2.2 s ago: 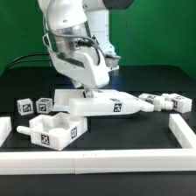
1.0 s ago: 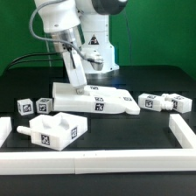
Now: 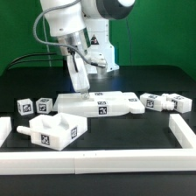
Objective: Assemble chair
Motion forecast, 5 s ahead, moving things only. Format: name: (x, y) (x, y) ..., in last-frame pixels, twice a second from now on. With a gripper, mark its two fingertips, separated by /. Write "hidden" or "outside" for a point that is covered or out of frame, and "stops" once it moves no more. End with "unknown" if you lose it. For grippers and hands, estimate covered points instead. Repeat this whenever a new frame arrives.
gripper: (85, 91)/(86, 96) (78, 87)/(81, 96) (78, 85)/(81, 93) (71, 77)/(79, 84) (62, 79)/(71, 86) (52, 82)/(67, 87) (42, 96)/(59, 101) (44, 101)/(63, 106) (30, 106)/(54, 110) (28, 113)/(52, 117) (34, 122)/(53, 126)

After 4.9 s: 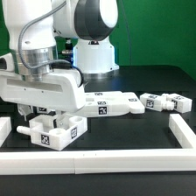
white chair seat: (57, 131) (63, 132) (79, 134) (91, 136) (116, 139) (133, 140) (150, 141) (159, 141) stops
gripper: (32, 122)/(55, 127) (41, 124)/(45, 125) (64, 125)/(65, 125) (80, 126)/(80, 126) (108, 127)/(108, 128) (112, 128)/(112, 128) (148, 130)/(148, 131) (155, 131)/(155, 132) (153, 128)/(157, 135) (152, 108)/(163, 120) (151, 106)/(164, 118)

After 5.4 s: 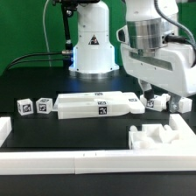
gripper: (150, 100)/(171, 109) (160, 98)/(193, 102) (165, 96)/outside (171, 91)/outside (166, 91)/outside (161, 92)/(191, 95) (165, 94)/(194, 94) (170, 97)/outside (173, 100)/outside (170, 101)/outside (174, 102)/outside

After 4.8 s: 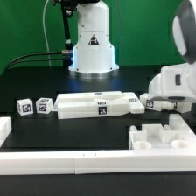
white threaded chair leg: (178, 102) (178, 102) (180, 101) (180, 98) (179, 98) (179, 98) (179, 98) (179, 96) (179, 90) (185, 80) (192, 65)
gripper: (175, 101)/outside (178, 100)/outside (178, 101)/outside (184, 103)/(185, 103) (188, 100)/(188, 100) (179, 95)/outside (172, 94)/outside (172, 95)/(191, 98) (176, 90)/(186, 91) (180, 76)/(192, 77) (184, 63)/outside

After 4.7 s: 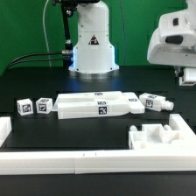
white threaded chair leg: (188, 77) (192, 61) (187, 64) (184, 69) (169, 77) (176, 84) (179, 101) (181, 112) (185, 118) (183, 122) (181, 125)
gripper: (183, 75)/(194, 76) (189, 62)/outside (176, 66)/(190, 64) (178, 68)/(193, 66) (156, 78)/(171, 76) (164, 81)/(180, 79) (168, 105)/(184, 103) (170, 114)/(186, 112) (177, 118)/(192, 116) (174, 119)/(188, 117) (171, 125)/(186, 123)

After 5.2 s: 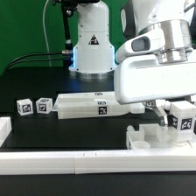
gripper: (171, 125)/(186, 123) (163, 121)/(192, 117) (165, 122)/outside (167, 120)/(194, 115) (176, 117)/(193, 119) (178, 118)/(193, 122) (169, 117)/outside (166, 122)/outside (175, 120)/(189, 116) (174, 117)/(192, 117) (175, 116)/(189, 120)

